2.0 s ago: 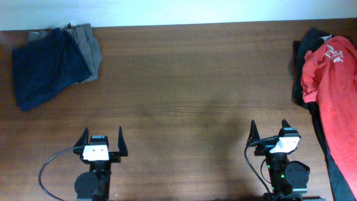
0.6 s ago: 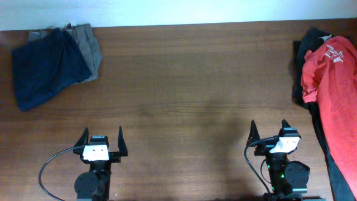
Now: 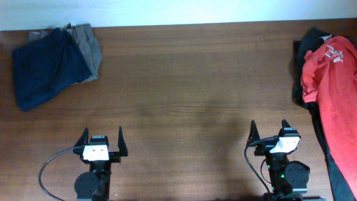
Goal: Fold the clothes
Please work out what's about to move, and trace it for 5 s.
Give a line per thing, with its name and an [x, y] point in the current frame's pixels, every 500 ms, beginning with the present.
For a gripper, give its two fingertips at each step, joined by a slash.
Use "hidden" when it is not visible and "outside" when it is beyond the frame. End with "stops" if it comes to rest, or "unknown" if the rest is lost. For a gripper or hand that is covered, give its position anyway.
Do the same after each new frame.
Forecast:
red printed T-shirt: [337, 100] [337, 100] [337, 100] [337, 100] [337, 100] [337, 100] [337, 100] [325, 100] [306, 99] [287, 98] [213, 101]
robot's right gripper: [253, 121]/[282, 120] [236, 129]/[256, 119] [251, 103]/[279, 94] [309, 45]/[339, 55] [325, 70]/[347, 81] [321, 72]/[341, 81] [318, 76]/[333, 80] [323, 81]/[323, 81] [323, 65]/[323, 65] [254, 44]/[254, 44] [143, 90]/[156, 82]

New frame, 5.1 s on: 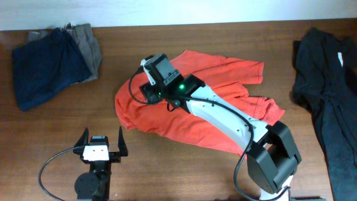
robot's left gripper: [87, 130]/[118, 128] [87, 130]/[118, 128] [87, 130]/[118, 128] [87, 130]/[118, 128] [87, 130]/[118, 128] [87, 130]/[118, 128] [88, 130]/[118, 128] [109, 125]/[137, 134] [114, 128]/[137, 132] [117, 128]/[138, 118] [114, 137]/[126, 124]
robot's right gripper: [144, 91]/[159, 82] [212, 69]/[245, 62] [251, 102]/[284, 113] [242, 137]/[264, 159] [235, 152]/[252, 174] [236, 146]/[247, 170] [242, 146]/[246, 162] [250, 150]/[251, 154] [259, 151]/[259, 152] stops

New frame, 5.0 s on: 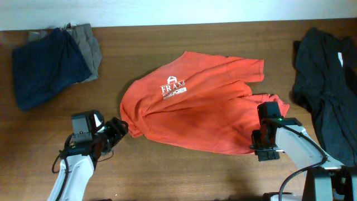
red printed T-shirt: [200, 103] [200, 103] [200, 103] [200, 103] [200, 103] [200, 103] [204, 107] [195, 95] [181, 102] [177, 117] [187, 142]
robot's left gripper: [114, 137]/[126, 124] [116, 134]/[128, 120] [116, 135]/[130, 121] [113, 140]/[129, 126] [116, 136]/[133, 124] [123, 128]/[127, 126] [125, 120]/[125, 120] [109, 97]/[109, 97] [84, 81]/[84, 81] [53, 99]/[53, 99] [16, 122]/[16, 122]
robot's right gripper: [259, 151]/[260, 152] [259, 151]/[260, 153] [259, 151]/[260, 154] [259, 151]/[260, 154] [259, 150]/[260, 155] [259, 150]/[260, 155] [266, 162]/[266, 163] [286, 117]/[286, 117] [307, 89]/[307, 89] [328, 79]/[328, 79] outside

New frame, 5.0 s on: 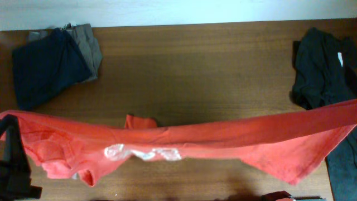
red printed T-shirt: [187, 142] [181, 134] [181, 64] [182, 43] [184, 55] [185, 58] [185, 58] [185, 58] [185, 58] [185, 58] [186, 64]
robot's left gripper: [16, 122]/[16, 122] [43, 74]/[43, 74] outside outside [90, 73]/[95, 71] [96, 76]/[124, 70] [123, 83]/[123, 83] [123, 89]/[123, 89] [124, 93]/[124, 93] [124, 94]/[124, 94] [123, 113]/[123, 113]
robot's right gripper: outside [340, 70]/[340, 70] outside [311, 3]/[312, 3] [261, 56]/[278, 62] [255, 57]/[272, 62] [247, 78]/[248, 78] [243, 76]/[243, 76] [246, 82]/[246, 82] [249, 89]/[249, 89] [247, 104]/[247, 104]

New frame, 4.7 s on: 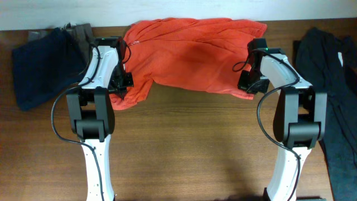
red printed T-shirt: [185, 59] [186, 67] stops
robot's left gripper: [123, 97]/[123, 97] [125, 122]/[125, 122] [135, 126]/[135, 126] [131, 102]/[131, 102] [136, 102]/[136, 102] [133, 113]/[136, 113] [131, 114]/[137, 113] [124, 112]/[143, 110] [124, 112]/[144, 110] [130, 115]/[137, 114] [120, 119]/[132, 116]
robot's right gripper: [248, 93]/[248, 93] [247, 109]/[247, 109] [253, 115]/[253, 115] [256, 84]/[256, 84] [249, 86]/[249, 86] [245, 95]/[251, 97] [246, 89]/[263, 97] [251, 92]/[264, 103] [247, 97]/[259, 109] [254, 102]/[254, 102] [254, 102]/[254, 102]

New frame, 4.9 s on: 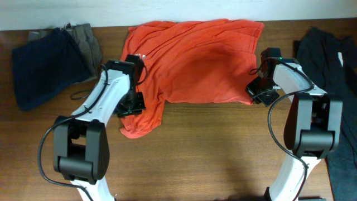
red printed T-shirt: [187, 68] [187, 68] [187, 68] [187, 68] [187, 74] [188, 86] [189, 95] [190, 101] [191, 106] stops
robot's left gripper: [125, 117]/[134, 115] [121, 125]/[134, 121] [120, 125]/[131, 120] [126, 125]/[126, 125] [119, 132]/[119, 132] [104, 138]/[104, 138] [104, 160]/[104, 160] [99, 166]/[115, 156] [101, 148]/[124, 135] [107, 75]/[129, 65] [123, 48]/[123, 48]
robot's right gripper: [254, 102]/[254, 102] [254, 102]/[254, 102] [254, 102]/[254, 102] [254, 102]/[254, 102] [258, 115]/[258, 115] [269, 122]/[270, 122] [283, 124]/[283, 124] [290, 127]/[292, 128] [273, 112]/[288, 120] [248, 91]/[264, 98] [234, 96]/[249, 99]

